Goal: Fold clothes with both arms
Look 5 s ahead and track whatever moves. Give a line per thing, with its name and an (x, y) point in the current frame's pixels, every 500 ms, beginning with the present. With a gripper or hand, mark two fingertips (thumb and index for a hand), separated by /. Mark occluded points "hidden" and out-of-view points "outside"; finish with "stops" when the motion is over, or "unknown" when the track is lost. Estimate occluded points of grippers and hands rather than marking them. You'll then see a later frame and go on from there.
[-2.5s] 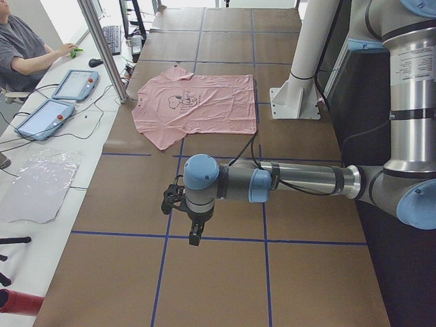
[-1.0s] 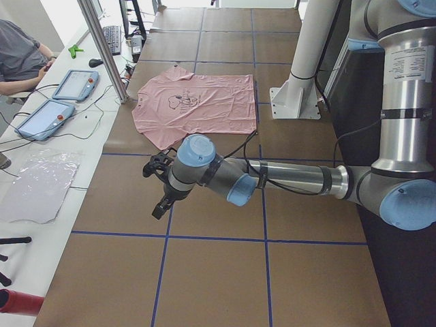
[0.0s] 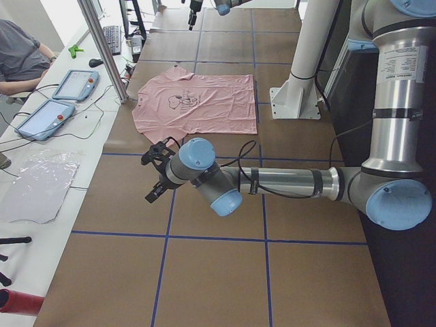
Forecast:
robot's right gripper: (191, 32)/(190, 27) (180, 55)/(181, 50) (176, 63)/(177, 57) (175, 66)/(176, 61) (176, 67)/(177, 62) (175, 67)/(176, 63) (175, 68)/(176, 63) (175, 69)/(176, 65) stops

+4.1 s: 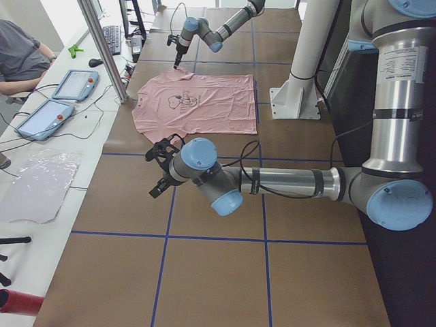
robot's left gripper: (155, 191)/(172, 175) (155, 191)/(172, 175) (155, 192)/(173, 175) (155, 192)/(173, 175) (155, 192)/(173, 175) (155, 191)/(171, 174) (155, 176)/(167, 158) (157, 158)/(162, 145) (157, 151)/(159, 142) (161, 153)/(162, 145) (163, 153)/(164, 146)
robot's right gripper: (176, 70)/(177, 65) (176, 69)/(177, 66) (175, 67)/(175, 67) (172, 69)/(172, 69) (171, 79)/(171, 79) (168, 81)/(170, 75) (165, 60)/(166, 52) (173, 40)/(172, 34) stops

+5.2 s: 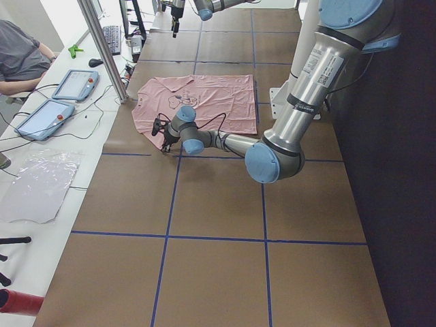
robot's left gripper: (163, 152)/(164, 147) (163, 147)/(163, 147) (165, 128)/(165, 127) (169, 112)/(169, 111) (170, 110)/(171, 105) (191, 103)/(193, 90) (221, 108)/(223, 94) (243, 126)/(243, 113) (252, 134)/(251, 125) (253, 135)/(253, 128) (255, 135)/(254, 128)
robot's right gripper: (175, 39)/(174, 33) (175, 39)/(174, 33) (175, 39)/(174, 33) (175, 39)/(174, 33) (175, 40)/(174, 34) (186, 51)/(188, 46) (222, 61)/(225, 55) (242, 68)/(244, 63) stops

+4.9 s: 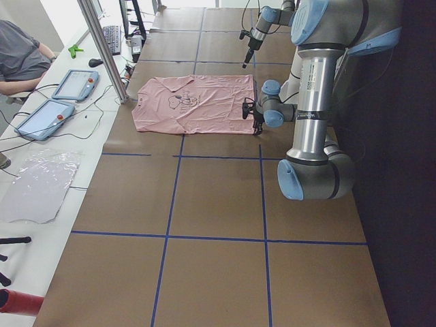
robot's left gripper: (255, 135)/(254, 128) (255, 132)/(255, 131) (255, 131)/(255, 131) (255, 130)/(255, 130) (254, 130)/(254, 130) (253, 129)/(253, 129) (253, 129)/(253, 129) (253, 129)/(253, 129) (257, 111)/(257, 111) (256, 83)/(256, 83) (233, 93)/(233, 93)
robot's right gripper: (244, 69)/(246, 64) (244, 69)/(246, 64) (244, 71)/(246, 66) (244, 74)/(246, 69) (245, 77)/(246, 72) (248, 78)/(249, 74) (250, 79)/(251, 76) (250, 77)/(250, 76) (253, 62)/(253, 62) (254, 44)/(255, 43) (234, 52)/(234, 51)

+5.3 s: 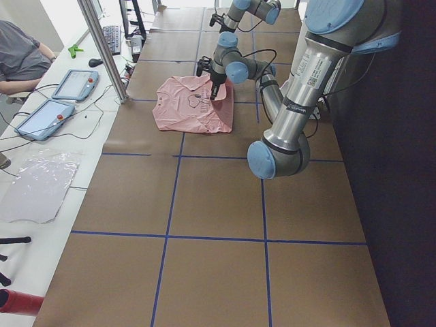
pink T-shirt: (196, 104) (191, 104) (186, 104) (185, 105) (185, 105) (185, 105) (185, 105) (185, 105) (183, 107) (178, 112) (173, 118)
robot's left gripper: (212, 100)/(213, 99) (186, 103)/(186, 103) (167, 114)/(167, 114) (157, 127)/(157, 125) (157, 129)/(163, 118) (185, 131)/(191, 119) (207, 132)/(208, 125) (209, 134)/(210, 127) (209, 131)/(209, 131) (192, 139)/(192, 139) (149, 146)/(149, 146)
robot's right gripper: (216, 55)/(216, 55) (196, 55)/(196, 55) (177, 66)/(177, 65) (169, 69)/(169, 68) (168, 70)/(171, 63) (172, 68)/(174, 60) stops

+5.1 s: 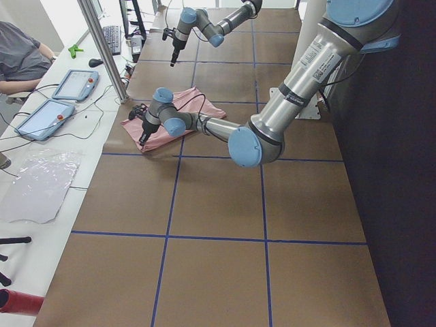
pink T-shirt: (172, 119) (170, 121) (168, 123) (168, 123) (168, 123) (168, 123) (168, 123) (172, 120) (181, 114) (189, 111) (196, 107)
human hand on the right: outside outside outside outside outside outside outside outside (46, 63)/(50, 65) (36, 51)/(38, 54) (23, 36)/(21, 40)
robot's left gripper: (144, 146)/(144, 146) (128, 151)/(130, 149) (130, 152)/(139, 142) (131, 151)/(141, 139) (134, 149)/(144, 137) (135, 149)/(144, 137) (135, 149)/(144, 137) (136, 149)/(145, 137) (138, 145)/(148, 134) (147, 137)/(155, 125) (171, 127)/(176, 113)
robot's right gripper: (173, 67)/(175, 59) (173, 68)/(175, 60) (175, 79)/(179, 72) (185, 93)/(189, 86) (191, 98)/(194, 91) (194, 99)/(196, 93) (195, 99)/(197, 95) (196, 97)/(196, 97) (205, 91)/(205, 91) (229, 85)/(229, 85) (241, 84)/(241, 84)

